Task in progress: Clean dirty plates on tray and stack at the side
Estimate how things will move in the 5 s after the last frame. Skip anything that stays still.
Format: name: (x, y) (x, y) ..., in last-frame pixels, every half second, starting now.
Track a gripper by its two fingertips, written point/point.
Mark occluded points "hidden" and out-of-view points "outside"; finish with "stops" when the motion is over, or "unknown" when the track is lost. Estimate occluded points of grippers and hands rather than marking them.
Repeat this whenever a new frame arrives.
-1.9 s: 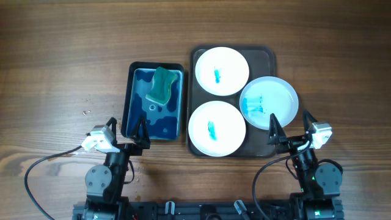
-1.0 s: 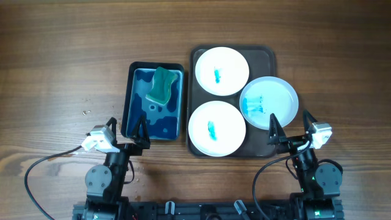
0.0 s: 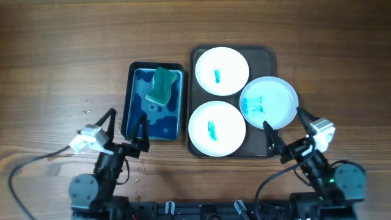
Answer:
green sponge: (161, 86) (161, 86) (161, 86) (161, 88) (159, 97) (161, 98) (159, 102) (158, 106) (159, 103) (161, 99) (162, 95)
black tub of blue water: (153, 101) (153, 101) (153, 101) (151, 105) (149, 111) (152, 112) (150, 115) (148, 119) stops
robot's left gripper: (114, 108)/(142, 112) (117, 93)/(148, 83) (145, 96)/(166, 90) (158, 98)/(159, 98) (152, 87)/(166, 84) (164, 91)/(164, 91) (152, 97)/(165, 95) (159, 102)/(159, 102) (156, 86)/(156, 86) (161, 92)/(161, 92) (161, 93)/(161, 93)
robot's right gripper: (265, 122)/(297, 108) (264, 87)/(294, 83) (253, 105)/(269, 104) (245, 112)/(258, 110) (245, 112)/(259, 110) (247, 115)/(261, 115) (254, 124)/(271, 126) (245, 133)/(260, 135) (247, 129)/(251, 130) (242, 131)/(245, 131) (245, 128)/(250, 128)

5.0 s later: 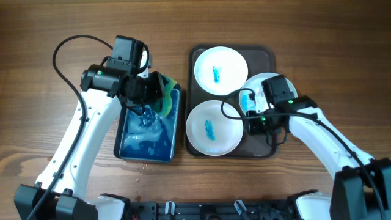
green sponge: (162, 95) (180, 98) (206, 115) (214, 124) (205, 117) (231, 116) (222, 125) (208, 117) (227, 113) (231, 121) (211, 115)
white plate: (214, 128) (215, 128) (217, 126) (218, 124) (218, 122) (225, 116) (220, 119) (220, 117) stops
white plate: (221, 71) (221, 71) (221, 71) (221, 71) (222, 70) (224, 62) stops
pale blue plate: (268, 99) (269, 99) (269, 99) (269, 98) (271, 98) (278, 91) (279, 91) stops
robot's left gripper: (161, 93)/(161, 93) (179, 96)/(179, 96) (211, 111)/(211, 111) (213, 119)/(213, 119) (206, 113)/(206, 113) (236, 118)/(236, 118) (219, 127)/(219, 127) (199, 114)/(199, 114) (230, 111)/(231, 111) (235, 124)/(235, 124) (203, 113)/(203, 113)
robot's right gripper: (245, 128)/(250, 128) (240, 127)/(242, 127) (243, 127)/(243, 127) (244, 128)/(245, 128) stops

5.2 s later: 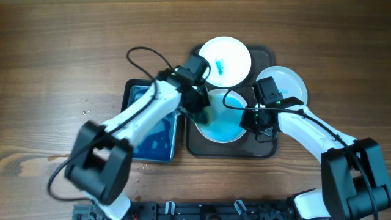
green sponge: (201, 111) (165, 110) (146, 119) (146, 118) (146, 118) (146, 118) hidden hidden hidden hidden (146, 118)
white plate: (222, 116) (220, 117) (212, 114) (182, 104) (155, 100) (155, 94) (159, 90) (161, 89) (162, 89) (164, 87) (175, 79)
robot's left gripper: (201, 107)/(201, 107) (149, 108)/(149, 108) (134, 119)/(152, 108) (94, 111)/(116, 87) (87, 115)/(109, 89) stops
robot's right gripper: (247, 126)/(247, 126) (245, 122)/(245, 122) (248, 119)/(248, 119) (208, 96)/(209, 96) (184, 89)/(184, 89) (178, 86)/(178, 86) (176, 84)/(176, 84) (177, 83)/(177, 83) (177, 83)/(178, 83) (176, 81)/(176, 81) (192, 84)/(192, 84)

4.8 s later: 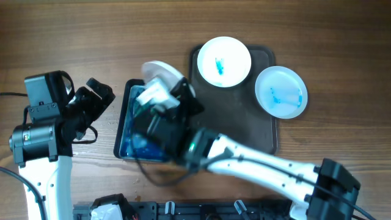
white plate: (169, 86) (185, 70) (251, 87) (317, 103) (344, 109) stops
pale blue plate: (281, 92) (281, 92) (281, 92) (281, 92) (278, 95) (272, 100) (260, 105) (228, 110) (218, 121) (218, 119) (219, 112)
robot's right gripper: (186, 79)/(186, 79) (228, 61)/(229, 61) (365, 94)/(365, 94) (360, 130)/(362, 133) (314, 105)/(327, 117) (287, 119)/(291, 123) (291, 114)/(291, 114) (250, 104)/(250, 104) (242, 103)/(255, 99) (237, 138)/(246, 145) (241, 138)/(241, 139)

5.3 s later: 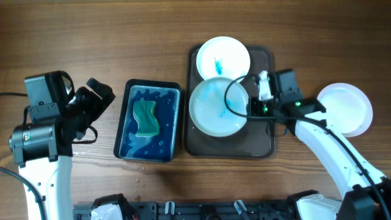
green sponge: (146, 118) (146, 118) (146, 118) (146, 118) (146, 118) (146, 118) (147, 120) (148, 122) (149, 124) stops
pale blue plate: (219, 107) (220, 114) (222, 121) (224, 126) (226, 120) (227, 116) (227, 118) (226, 120) stops
robot's left gripper: (88, 115)/(109, 89) (88, 115)/(109, 89) (88, 115)/(109, 89) (87, 111)/(108, 85) (88, 111)/(109, 86) (99, 115)/(122, 92) (130, 129)/(148, 120) (150, 127)/(150, 127) (137, 117)/(152, 109) (138, 119)/(146, 116) (143, 126)/(154, 122)
robot's right gripper: (247, 106)/(247, 106) (244, 111)/(250, 107) (248, 116)/(265, 115) (243, 141)/(248, 144) (255, 128)/(255, 128) (254, 116)/(255, 116) stops

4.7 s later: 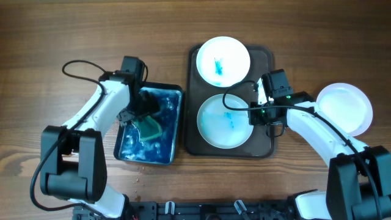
green sponge: (147, 126) (150, 128) (149, 129) (157, 121) (173, 106) (188, 92) (203, 106) (218, 120) (223, 125) (220, 124) (219, 123)
robot's left gripper: (133, 121)/(155, 111) (149, 127)/(152, 126) (137, 131)/(157, 123) (142, 126)/(148, 123) (145, 117)/(145, 117) (187, 87)/(187, 87) (234, 116)/(234, 116) (238, 124)/(238, 124) (217, 118)/(217, 118) stops
robot's right gripper: (253, 117)/(254, 117) (253, 117)/(254, 117) (253, 117)/(254, 117) (252, 117)/(254, 117) (253, 116)/(254, 116) (253, 116)/(253, 116) (253, 116)/(253, 116) (253, 118)/(253, 118) (242, 121)/(248, 120) (241, 122)/(245, 121) (246, 120)/(248, 120)

